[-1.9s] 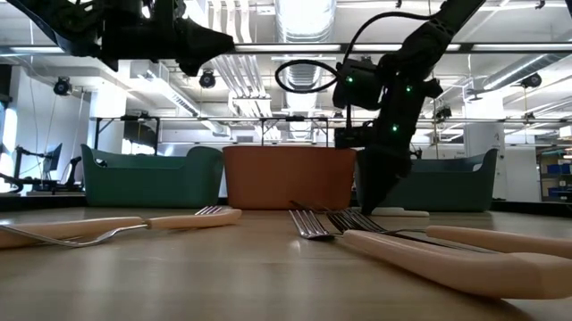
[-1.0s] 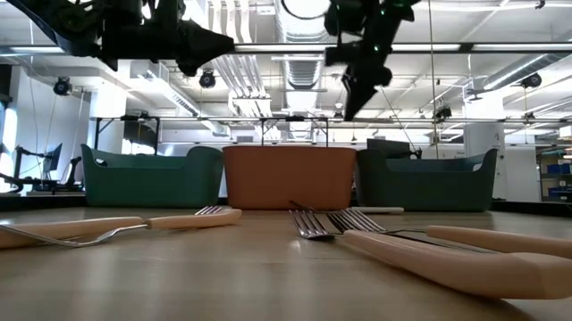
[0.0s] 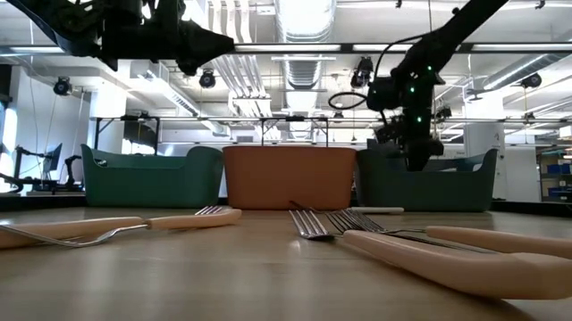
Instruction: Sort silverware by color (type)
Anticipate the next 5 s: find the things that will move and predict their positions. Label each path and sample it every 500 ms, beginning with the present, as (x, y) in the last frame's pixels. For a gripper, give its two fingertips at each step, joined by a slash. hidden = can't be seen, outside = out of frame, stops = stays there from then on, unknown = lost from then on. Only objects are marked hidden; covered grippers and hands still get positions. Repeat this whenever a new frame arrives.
robot's left gripper: (232, 46)/(232, 42) (232, 46)/(232, 42) (232, 46)/(232, 42) (232, 46)/(232, 42) (232, 46)/(232, 42) (232, 59)/(232, 54) (226, 86)/(226, 78) (185, 126)/(186, 117) (161, 162)/(166, 155) (142, 178)/(146, 172) (140, 155)/(137, 152)
robot's right gripper: (411, 182)/(411, 182) (406, 193)/(406, 192) (407, 193)/(406, 193) (407, 193)/(406, 193) (407, 194)/(407, 192) (399, 173)/(400, 171) (372, 112)/(375, 113) (354, 78)/(355, 81) (349, 72)/(350, 74) (354, 81)/(354, 83) (354, 78)/(353, 80)

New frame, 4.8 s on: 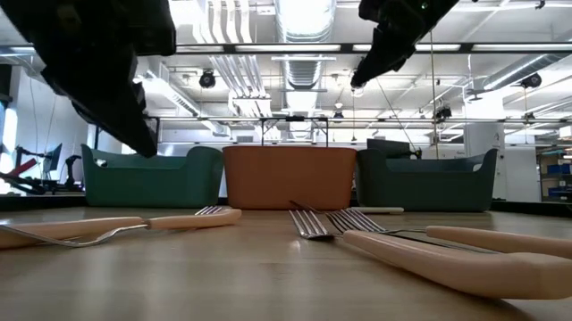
peach-handled fork: (105, 226) (105, 226) (105, 226) (107, 224) (109, 223) (117, 211) (148, 156) (179, 101) (210, 65) (226, 77) (213, 118)
robot's left gripper: (153, 152)/(151, 147) (148, 154)/(144, 145) (143, 184)/(144, 178) (139, 209)/(141, 208) (130, 236)/(134, 241) (129, 234)/(130, 234) (154, 140)/(155, 140) (202, 22)/(202, 21) (231, 59)/(231, 59) (234, 74)/(235, 74) (224, 117)/(225, 118)
robot's right gripper: (354, 81)/(354, 82) (354, 73)/(354, 76) (355, 70)/(354, 73) (355, 70)/(354, 73) (355, 70)/(354, 73) (355, 70)/(354, 73) (354, 70)/(353, 73) (343, 77)/(342, 80) (328, 62)/(328, 64) (324, 59)/(325, 59) (337, 75)/(338, 75)

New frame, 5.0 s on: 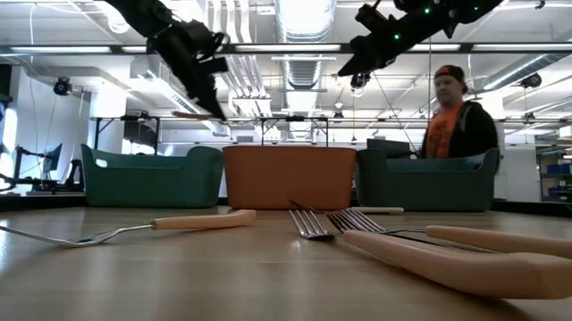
peach-handled fork: (213, 118) (183, 133) (154, 148) (154, 154) (155, 160) hidden hidden hidden hidden hidden hidden
robot's left gripper: (224, 117)/(225, 118) (170, 135)/(169, 135) (163, 160)/(163, 160) (161, 174)/(160, 174) (164, 174)/(164, 174) (166, 174)/(165, 174) (166, 174)/(165, 174) (176, 155)/(176, 155) (218, 98)/(218, 97) (221, 44)/(221, 44) (220, 50)/(221, 49)
robot's right gripper: (337, 75)/(338, 75) (339, 76)/(340, 76) (339, 78)/(340, 78) (341, 82)/(342, 82) (341, 82)/(342, 82) (342, 84)/(343, 84) (341, 84)/(342, 84) (341, 84)/(342, 84) (327, 69)/(328, 70) (323, 48)/(323, 51) (342, 101)/(342, 102)

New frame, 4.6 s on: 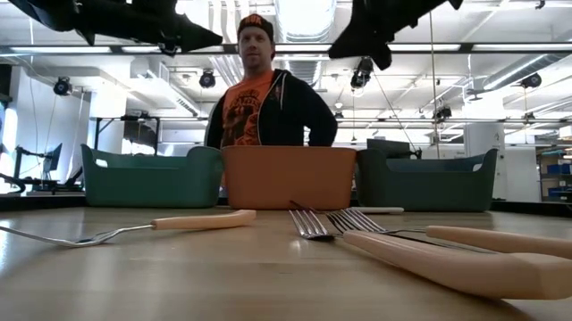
robot's left gripper: (220, 41)/(221, 40) (220, 53)/(221, 52) stops
robot's right gripper: (327, 54)/(328, 56) (343, 111)/(343, 112) (349, 170)/(349, 170) (346, 192)/(346, 191) (337, 195)/(336, 192) (332, 193)/(331, 190) (337, 210)/(338, 205) (342, 213)/(342, 209) (341, 215)/(341, 211) (343, 224)/(342, 220) (343, 224)/(343, 224)

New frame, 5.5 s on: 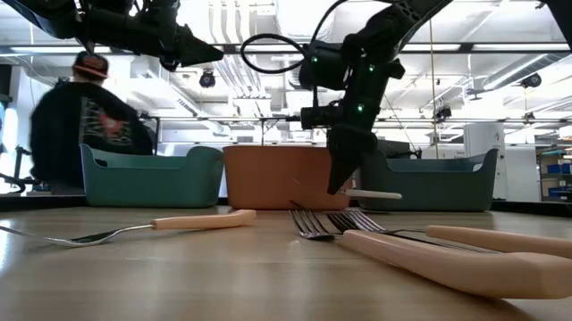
white-handled utensil: (349, 192) (336, 164) (331, 141) (366, 130) (397, 141) (411, 156) (416, 167) hidden hidden hidden hidden
robot's right gripper: (330, 194)/(330, 194) (320, 164)/(320, 164) (318, 142)/(318, 142) (351, 125)/(351, 125) (394, 143)/(394, 143) (406, 158)/(405, 158) (406, 171)/(406, 171) (401, 190)/(401, 190) (397, 194)/(397, 194) (401, 199)/(401, 199) (398, 194)/(398, 194)

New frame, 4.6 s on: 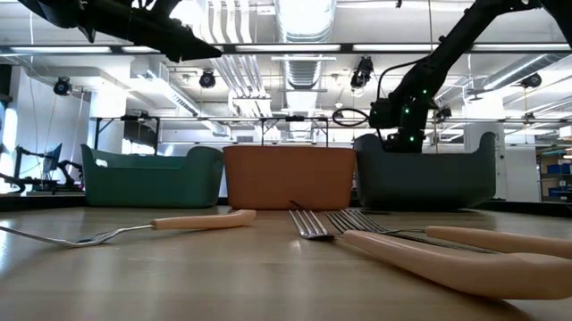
robot's left gripper: (219, 54)/(219, 54) (219, 54)/(219, 54) (225, 57)/(225, 56) (228, 54)/(228, 52) (230, 62)/(230, 60) (231, 62)/(231, 60) (231, 62)/(231, 60) (231, 62)/(231, 60) (231, 63)/(231, 61) (236, 70)/(236, 67) (236, 127)/(237, 125)
robot's right gripper: (399, 198)/(399, 198) (397, 193)/(397, 192) (396, 184)/(396, 184) (403, 186)/(403, 186) (399, 185)/(399, 185) (399, 185)/(399, 185) (396, 185)/(396, 184) (398, 183)/(398, 182) (387, 149)/(387, 149) (349, 97)/(349, 97) (345, 65)/(345, 65)

